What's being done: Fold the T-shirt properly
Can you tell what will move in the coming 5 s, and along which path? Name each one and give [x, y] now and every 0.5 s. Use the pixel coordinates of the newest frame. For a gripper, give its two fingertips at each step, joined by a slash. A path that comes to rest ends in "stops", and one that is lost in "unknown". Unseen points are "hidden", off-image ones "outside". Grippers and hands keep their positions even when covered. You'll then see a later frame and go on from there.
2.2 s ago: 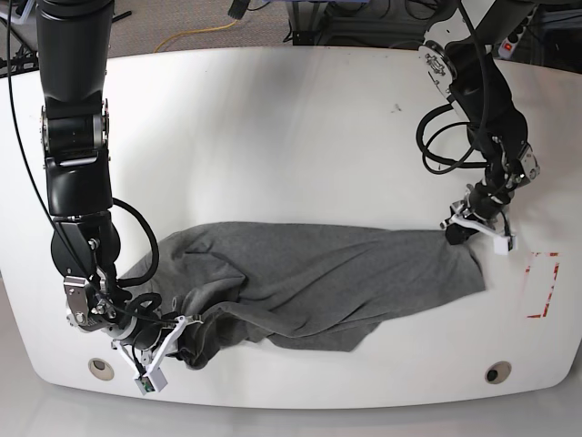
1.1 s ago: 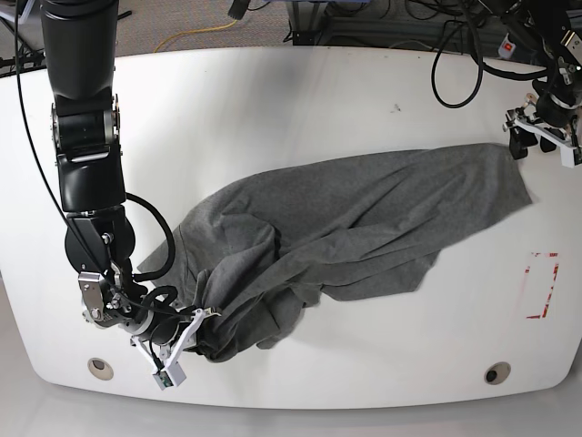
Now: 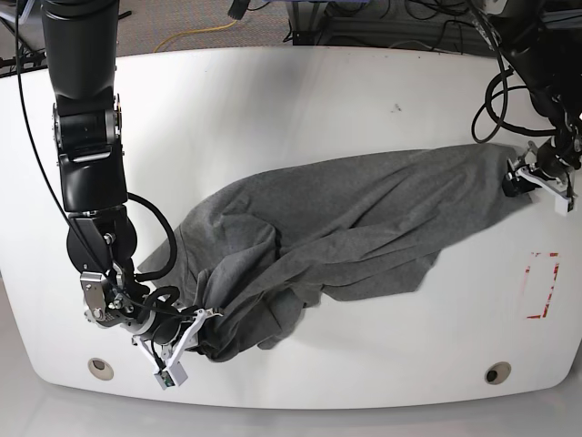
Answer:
grey T-shirt: [326, 235] [325, 234] [324, 236] [329, 249] [333, 273] [351, 301] [370, 329] [360, 300] [338, 255] [335, 223] [335, 229]
robot's left gripper: [534, 193]/[513, 200] [529, 202]/[507, 208] [508, 207]/[503, 208] [543, 244]/[540, 244] outside/[580, 325] outside outside outside [566, 225]/[563, 224] [558, 181]/[555, 180] [539, 229]/[535, 229]
robot's right gripper: [212, 349]/[211, 349] [214, 344]/[213, 345] [213, 346]/[212, 346] [180, 365]/[178, 366] [163, 412]/[162, 412] outside outside [142, 336]/[141, 336] [145, 243]/[144, 244] [158, 185]/[157, 185] [155, 225]/[154, 225]

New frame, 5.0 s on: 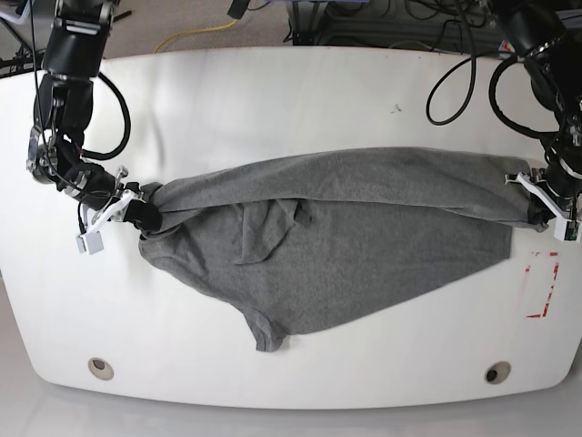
grey T-shirt: [335, 229] [348, 282] [364, 351] [347, 384] [301, 328] [270, 286] [273, 284] [273, 284] [273, 284] [277, 280] [296, 267]
robot's left gripper: [539, 229]/[535, 229] [572, 325]/[569, 325] outside outside outside [574, 265]/[570, 264] [515, 251]/[487, 245] [461, 267]/[437, 266] [441, 257]/[417, 256] [433, 250]/[432, 250] [496, 247]/[495, 246]
robot's right gripper: [155, 225]/[154, 225] [130, 332]/[129, 331] [113, 435]/[112, 435] outside [113, 378]/[112, 378] [129, 282]/[128, 282] [143, 259]/[142, 259] [147, 257]/[146, 257] [138, 261]/[137, 261] stops

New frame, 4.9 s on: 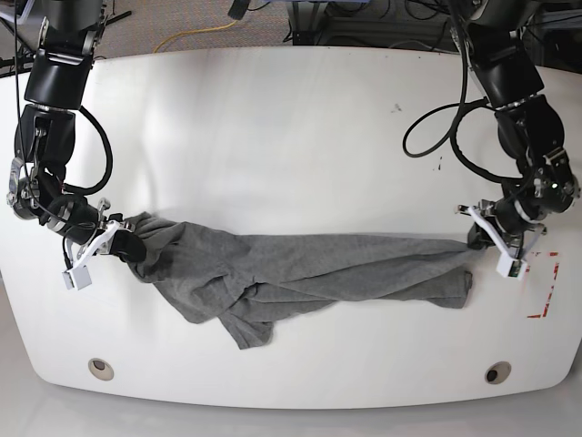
grey T-shirt: [286, 273] [332, 244] [333, 276] [338, 332] [344, 386] [335, 368] [332, 302] [334, 254] [346, 225] [359, 196] [368, 173]
robot's left gripper: [480, 251]/[478, 250] [552, 219]/[550, 219] [561, 311]/[559, 310] outside outside outside [574, 328]/[572, 327] [560, 216]/[558, 215] [561, 133]/[559, 133] [567, 102]/[565, 101] outside/[563, 91]
robot's right gripper: [140, 260]/[139, 260] [141, 257]/[140, 257] [116, 337]/[115, 337] [99, 424]/[98, 424] outside outside [125, 336]/[124, 336] [129, 245]/[128, 245] [145, 168]/[144, 168] [160, 131]/[156, 131] [146, 138]/[124, 133]

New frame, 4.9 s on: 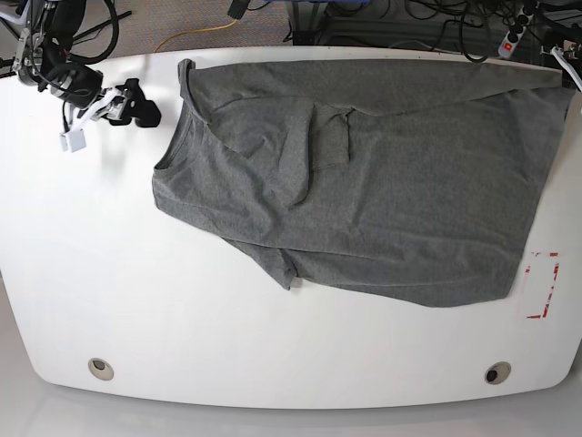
grey T-shirt: [368, 173] [368, 173] [368, 173] [368, 173] [368, 173] [368, 173] [368, 173] [368, 173] [365, 177] [362, 211] [411, 300]
robot's left gripper: [579, 96]/[567, 92] outside/[570, 116] outside outside [574, 248]/[541, 246] [545, 247]/[516, 253] [522, 255]/[494, 261] [505, 259]/[490, 262] [505, 263]/[504, 263] [537, 289]/[536, 289] outside
robot's right gripper: [155, 127]/[131, 124] [142, 187]/[126, 175] [169, 208]/[152, 192] [173, 208]/[165, 202] [170, 208]/[167, 206] [170, 207]/[167, 205] [170, 207]/[167, 205] [168, 207]/[165, 205] [154, 225]/[151, 224] [133, 287]/[129, 286] [85, 406]/[80, 407]

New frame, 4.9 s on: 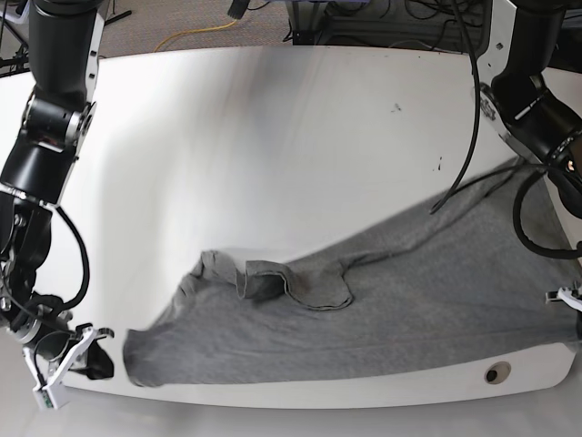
grey T-shirt: [391, 299] [491, 308] [504, 286] [514, 261] [518, 249] [518, 246] [518, 246] [518, 244] [517, 244] [468, 234] [420, 223]
robot's left gripper: outside outside outside outside outside outside outside/[570, 219] [535, 247]/[506, 248] [518, 249]/[491, 253] [480, 249]/[474, 249] [378, 221]/[372, 217]
robot's right gripper: [101, 382]/[96, 382] outside [125, 357]/[120, 358] [216, 317]/[193, 319] [232, 312]/[210, 314] [244, 299]/[222, 301] [244, 295]/[223, 297] [242, 288]/[220, 291] [241, 280]/[219, 283] [228, 283]/[207, 284] [193, 283]/[172, 283]

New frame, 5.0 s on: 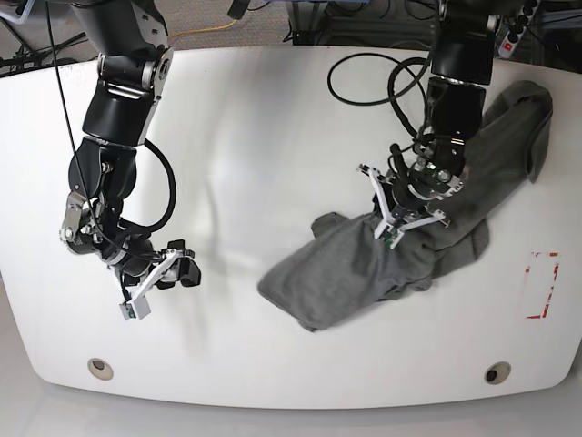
grey T-shirt: [420, 223] [397, 211] [373, 199] [364, 194] [364, 194] [364, 194] [364, 194] [364, 194] [364, 194] [364, 195] [363, 199]
robot's left gripper: [378, 221]/[372, 217] [351, 202]/[342, 194] [405, 237]/[375, 219] [498, 223]/[468, 211] [544, 213]/[513, 207] [564, 208]/[533, 207] [559, 184]/[531, 185] [543, 171]/[517, 167] [543, 156]/[517, 148] [541, 147]/[516, 140] [522, 156]/[521, 156]
robot's right gripper: [193, 283]/[172, 283] [172, 273]/[157, 270] [202, 213]/[188, 210] [224, 197]/[210, 193] [203, 209]/[189, 204] [218, 184]/[205, 177] [218, 194]/[216, 193] stops

